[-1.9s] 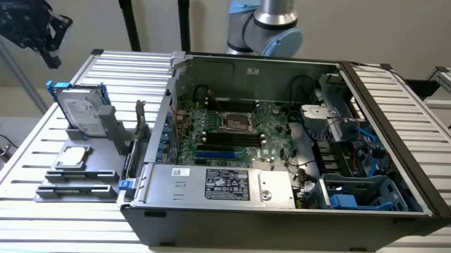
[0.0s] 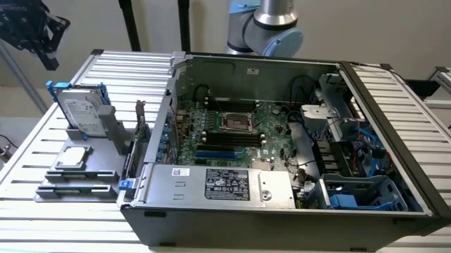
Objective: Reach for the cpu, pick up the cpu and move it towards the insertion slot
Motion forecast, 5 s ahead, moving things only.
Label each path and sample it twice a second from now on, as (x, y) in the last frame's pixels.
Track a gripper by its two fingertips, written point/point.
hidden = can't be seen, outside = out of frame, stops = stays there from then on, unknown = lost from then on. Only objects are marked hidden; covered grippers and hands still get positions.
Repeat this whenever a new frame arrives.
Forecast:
gripper: (52, 66)/(52, 66) (46, 71)/(45, 71) (41, 76)/(41, 76) (38, 81)/(38, 81) (37, 85)/(37, 85) (37, 88)/(36, 88) (38, 90)/(37, 90) (38, 91)/(38, 91) (38, 91)/(38, 91) (42, 91)/(34, 91) (48, 91)/(27, 90)

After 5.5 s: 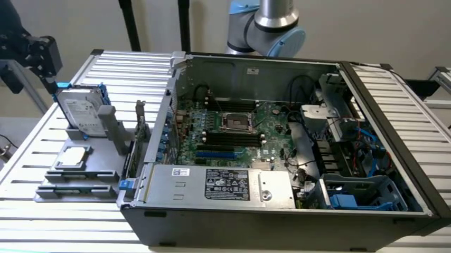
gripper: (54, 90)/(19, 89) (54, 93)/(21, 92) (54, 97)/(20, 96) (54, 101)/(22, 99) (55, 105)/(23, 103) (55, 112)/(23, 110) (57, 116)/(26, 114) (61, 119)/(30, 117) (65, 122)/(34, 120) (66, 125)/(37, 123) (68, 128)/(39, 126)

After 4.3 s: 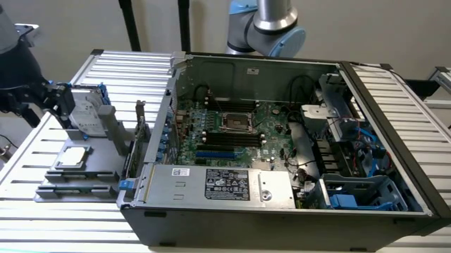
gripper: (66, 124)/(36, 122) (68, 126)/(38, 125) (69, 129)/(40, 128) (72, 132)/(43, 131) (73, 134)/(45, 134) (75, 137)/(47, 137) (76, 139)/(49, 139) (78, 141)/(50, 142) (79, 144)/(52, 144) (81, 146)/(54, 147) (83, 148)/(56, 149)

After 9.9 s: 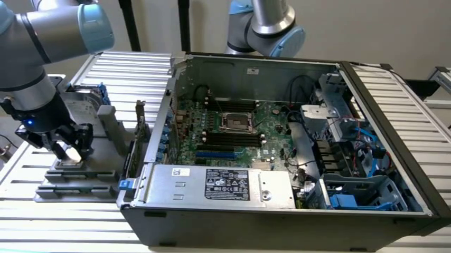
silver CPU: (73, 157) (71, 155) (69, 152) (65, 146) (61, 139) (58, 132) (58, 124) (64, 116) (70, 108) (76, 100) (85, 95)
gripper: (82, 153)/(61, 153) (81, 152)/(60, 152) (79, 149)/(57, 149) (76, 143)/(54, 143) (73, 137)/(50, 137) (71, 131)/(48, 130) (71, 124)/(46, 123) (76, 117)/(50, 116) (83, 109)/(57, 108) (92, 102)/(65, 100) (102, 95)/(75, 94)

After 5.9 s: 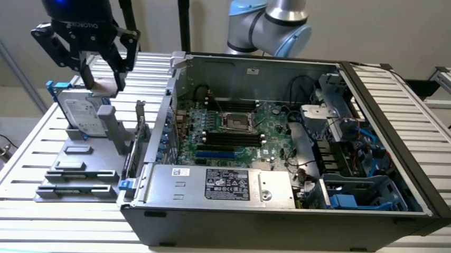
silver CPU: (104, 88) (118, 86) (132, 84) (145, 83) (159, 83) (173, 83) (186, 82) (200, 82) (212, 81) (220, 77) (225, 75)
gripper: (124, 90)/(97, 88) (137, 88)/(110, 86) (151, 87)/(124, 86) (164, 87)/(138, 85) (178, 87)/(152, 85) (191, 87)/(165, 85) (204, 87)/(179, 85) (216, 87)/(192, 85) (228, 85)/(203, 84) (235, 82)/(212, 81) (241, 79)/(218, 77)

